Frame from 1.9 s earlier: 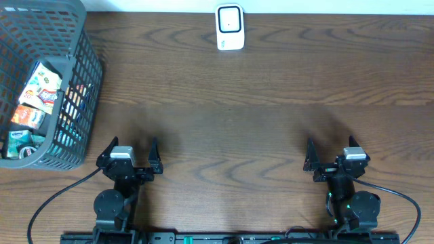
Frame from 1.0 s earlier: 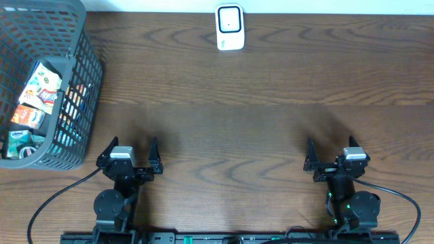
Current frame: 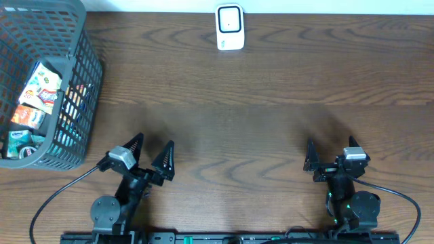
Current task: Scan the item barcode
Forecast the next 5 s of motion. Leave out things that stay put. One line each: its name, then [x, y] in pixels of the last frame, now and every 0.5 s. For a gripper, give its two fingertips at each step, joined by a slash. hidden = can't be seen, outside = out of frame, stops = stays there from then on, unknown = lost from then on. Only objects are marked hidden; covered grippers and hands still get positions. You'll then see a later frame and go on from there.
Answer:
robot's left gripper: [142, 134]/[171, 142] [142, 133]/[170, 141] [140, 126]/[169, 132] [134, 100]/[167, 106] [129, 90]/[166, 96] [125, 65]/[165, 70] [96, 47]/[141, 43] [107, 61]/[149, 54] [108, 60]/[149, 50] [71, 18]/[113, 3] outside

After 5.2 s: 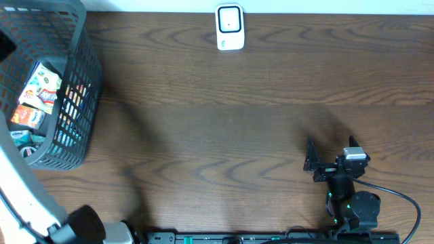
yellow snack bag with blue edges: [52, 94] [52, 94] [52, 94] [52, 94] [52, 94] [61, 82] [80, 52] [99, 23] [172, 41] [217, 68] [252, 89]
robot's left gripper: outside outside/[16, 64] [32, 92]/[55, 66] [59, 102]/[79, 78] [63, 110]/[79, 91] [64, 98]/[65, 97] [9, 49]/[9, 47] [84, 16]/[86, 15] [226, 60]/[228, 60] [233, 86]/[248, 84] [232, 83]/[252, 81]

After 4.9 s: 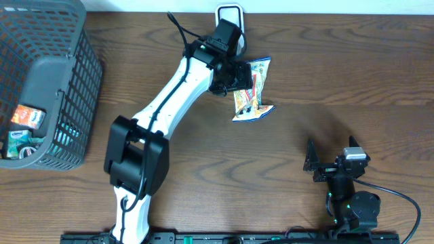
yellow snack bag with blue edges: [252, 89] [252, 89] [252, 89] [259, 91] [264, 91] stops
robot's left gripper: [232, 87]/[252, 84] [222, 67]/[244, 67] [235, 72]/[255, 72] [255, 95]/[268, 97] [260, 91]/[277, 93] [197, 39]/[220, 39] [33, 56]/[62, 37] [1, 100]/[18, 72] [9, 122]/[28, 87] [20, 132]/[26, 95] [32, 139]/[35, 104]

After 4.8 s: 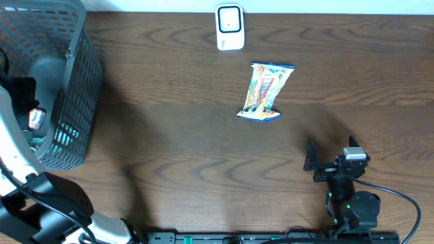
small teal packet: [50, 140] [50, 140] hidden hidden hidden hidden [28, 79] [105, 64] [193, 68] [234, 90] [233, 89]
robot's left gripper: [27, 136]/[30, 100] [34, 139]/[37, 105] [41, 140]/[46, 109] [56, 149]/[57, 120] [53, 146]/[56, 126] [54, 123]/[55, 121] [10, 83]/[10, 79] [91, 47]/[93, 44] [217, 66]/[221, 66] [226, 80]/[246, 81] [137, 33]/[164, 26]

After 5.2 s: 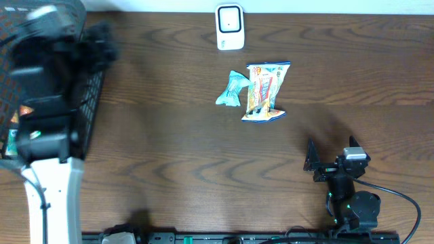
small orange and white pack: [28, 117] [28, 117] [28, 117] hidden hidden hidden hidden [148, 33] [218, 74] [200, 79] [187, 103]
robot's left gripper: [65, 39]/[92, 25] outside/[24, 61] outside/[30, 99] [15, 117]/[36, 96] [23, 124]/[39, 104] [30, 117]/[32, 115] outside [155, 36]/[160, 35] [217, 74]/[221, 75] [200, 82]/[206, 82] [188, 84]/[215, 84]

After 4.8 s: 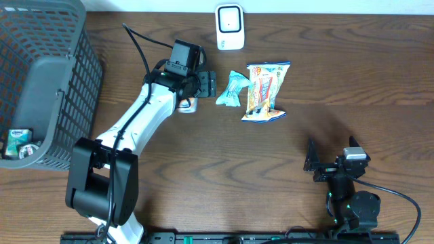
small orange and white pack: [188, 101] [186, 105] [186, 105] [193, 101] [199, 97] stops
robot's left gripper: [189, 84]/[214, 83] [184, 91]/[213, 91] [172, 95]/[184, 94] [176, 108]/[179, 108] [194, 100]/[200, 99] [176, 82]/[203, 77] [168, 92]/[200, 87] [167, 100]/[199, 94] stops

